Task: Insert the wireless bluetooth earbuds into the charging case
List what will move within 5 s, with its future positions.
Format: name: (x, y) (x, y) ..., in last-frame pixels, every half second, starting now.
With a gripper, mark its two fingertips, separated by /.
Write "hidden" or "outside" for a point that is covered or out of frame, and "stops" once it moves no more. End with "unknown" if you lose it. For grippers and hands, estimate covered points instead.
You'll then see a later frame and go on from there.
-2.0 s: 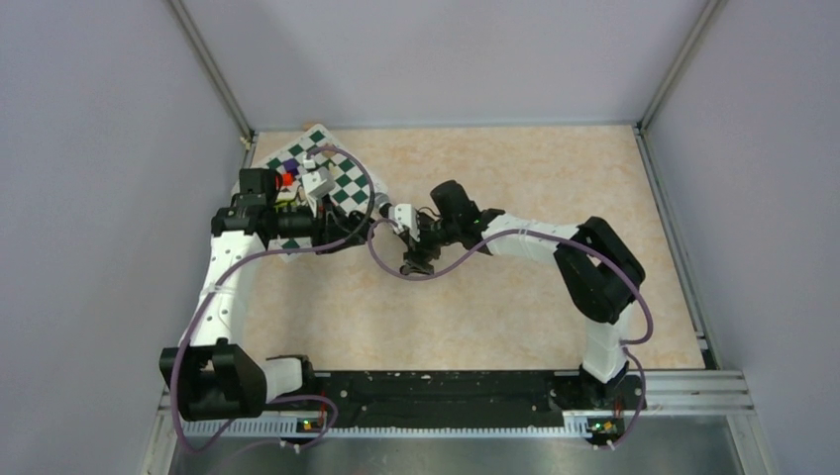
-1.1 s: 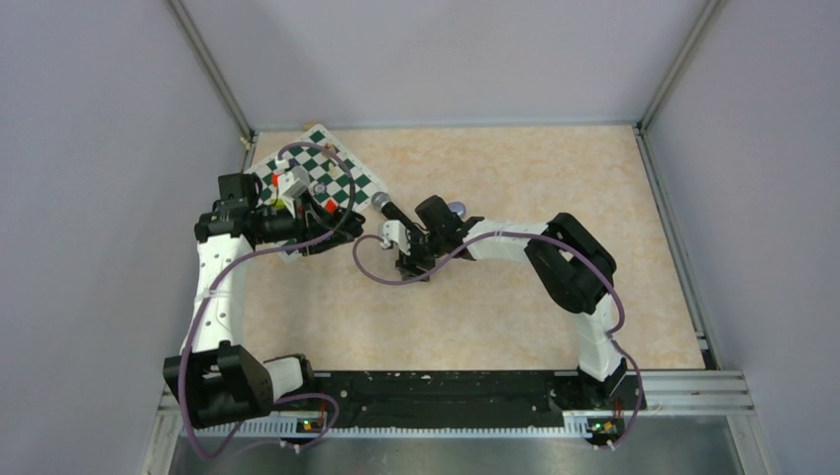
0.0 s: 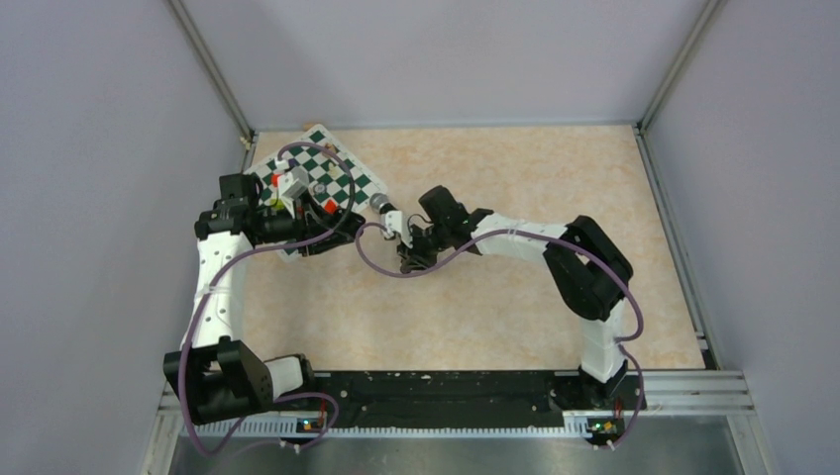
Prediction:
black earbud: (404, 269) (455, 252) (487, 251) (498, 253) (500, 253) (499, 256) (499, 256) (499, 256) (496, 258) stops
robot's right gripper: (402, 269)/(402, 263) (457, 223)/(458, 218) (486, 246)/(488, 241) (494, 250)/(499, 242) (500, 243)/(509, 232) (504, 237)/(512, 226) (511, 238)/(520, 227) (505, 247)/(512, 236) (500, 256)/(504, 245) (501, 263)/(504, 251) (495, 267)/(499, 252)

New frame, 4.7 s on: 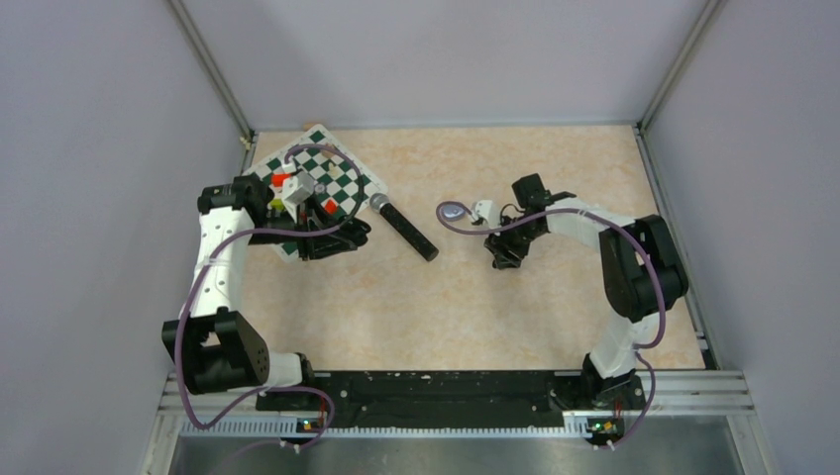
black earbud: (497, 264) (499, 265) (500, 264) (500, 264) (500, 264) (500, 266) (500, 267) (500, 266) (499, 252) (498, 210) (493, 181)
black charging case: (360, 231) (360, 231) (360, 231) (360, 231) (360, 231) (360, 231) (360, 231) (360, 231) (367, 230) (399, 222) (435, 213)
robot's left gripper: (356, 236)/(357, 245) (356, 236)/(357, 244) (356, 235)/(357, 244) (356, 235)/(357, 243) (356, 235)/(357, 243) (356, 235)/(357, 243) (356, 234)/(357, 243) (356, 234)/(357, 243) (366, 239)/(367, 247) (388, 214)/(391, 223) (438, 220)/(438, 229)
robot's right gripper: (497, 267)/(501, 252) (497, 268)/(501, 251) (498, 263)/(502, 250) (501, 253)/(503, 251) (503, 257)/(504, 255) (502, 259)/(504, 256) (501, 262)/(503, 260) (500, 265)/(501, 264) (501, 243)/(502, 242) (501, 203)/(502, 202) (498, 186)/(498, 184)

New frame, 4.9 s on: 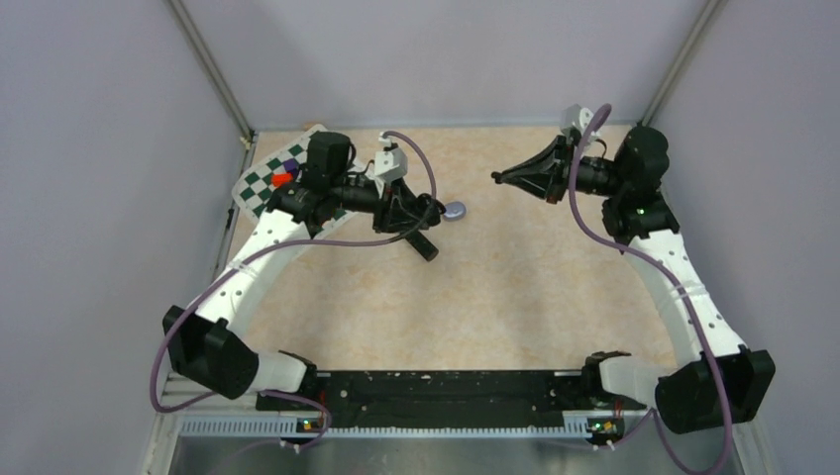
black earbud: (496, 176) (481, 200) (467, 224) hidden hidden hidden hidden hidden hidden hidden hidden
black charging case: (432, 210) (447, 224) (459, 236) stops
robot's left gripper: (429, 214)/(429, 224) (451, 233)/(450, 242) (455, 242)/(454, 251) stops
robot's right gripper: (501, 176)/(501, 174) (480, 212)/(480, 211) (472, 221)/(472, 219) (462, 227)/(462, 225) (458, 227)/(458, 226) (456, 229)/(456, 228) (454, 230)/(454, 229) (452, 231)/(452, 230) (451, 231)/(451, 229) (450, 232)/(450, 228) (455, 232)/(455, 219)

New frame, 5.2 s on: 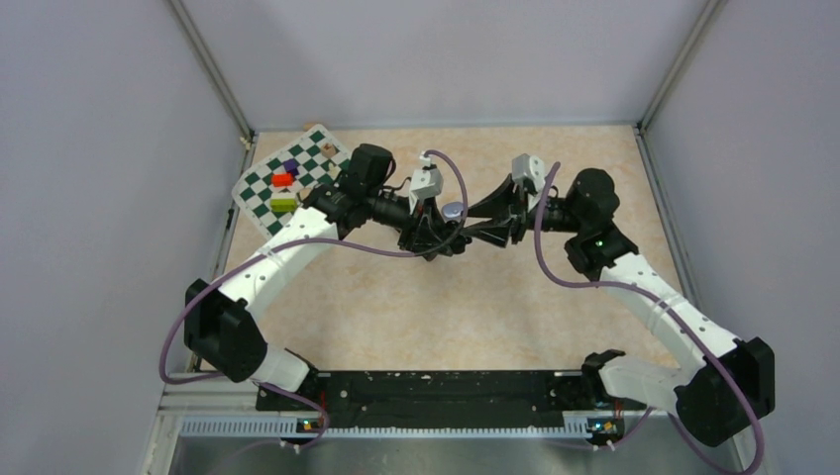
black charging case: (458, 237) (459, 239) (458, 240) (457, 241) (456, 243) (458, 242) (474, 223) (498, 206) (509, 211) (506, 218) (505, 219)
robot's left gripper: (455, 243)/(454, 252) (455, 243)/(454, 252) (454, 245)/(453, 254) (454, 245)/(453, 254) (454, 245)/(453, 254) (455, 245)/(453, 254) (469, 225)/(472, 232) (505, 214)/(510, 218) (509, 219)/(516, 220) (505, 223)/(518, 224) (500, 219)/(526, 220)
robot's right gripper: (460, 227)/(461, 213) (471, 215)/(484, 176) (467, 224)/(479, 185) (460, 235)/(468, 196) (460, 239)/(466, 198) (467, 209)/(487, 173) (537, 154)/(579, 151) (567, 143)/(611, 151) (565, 146)/(609, 153) stops

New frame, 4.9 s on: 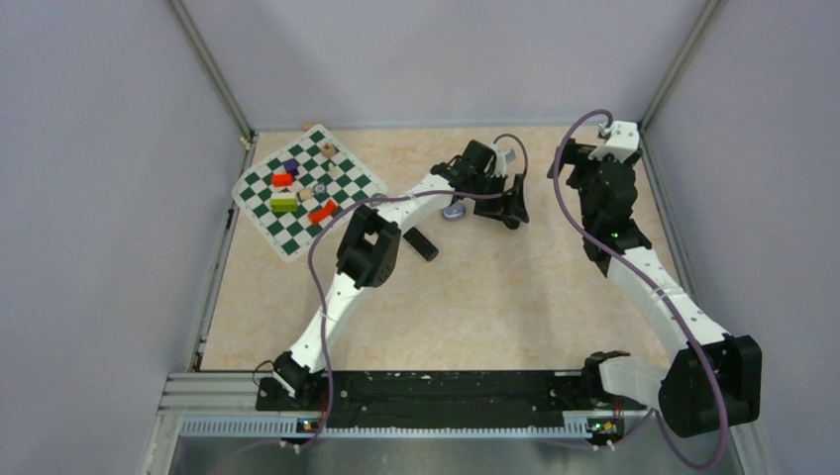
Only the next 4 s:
robot's left gripper: (501, 219)/(526, 220) (494, 219)/(521, 220) (479, 203)/(510, 206) (431, 151)/(462, 156) (325, 164)/(362, 170) (281, 196)/(322, 207) (294, 236)/(331, 249) stops
robot's right gripper: (561, 147)/(605, 153) (560, 148)/(603, 154) (560, 148)/(603, 154) (559, 144)/(602, 150) (542, 146)/(585, 143) (559, 149)/(608, 133) (563, 216)/(609, 198) (582, 215)/(634, 204) (585, 214)/(638, 204)

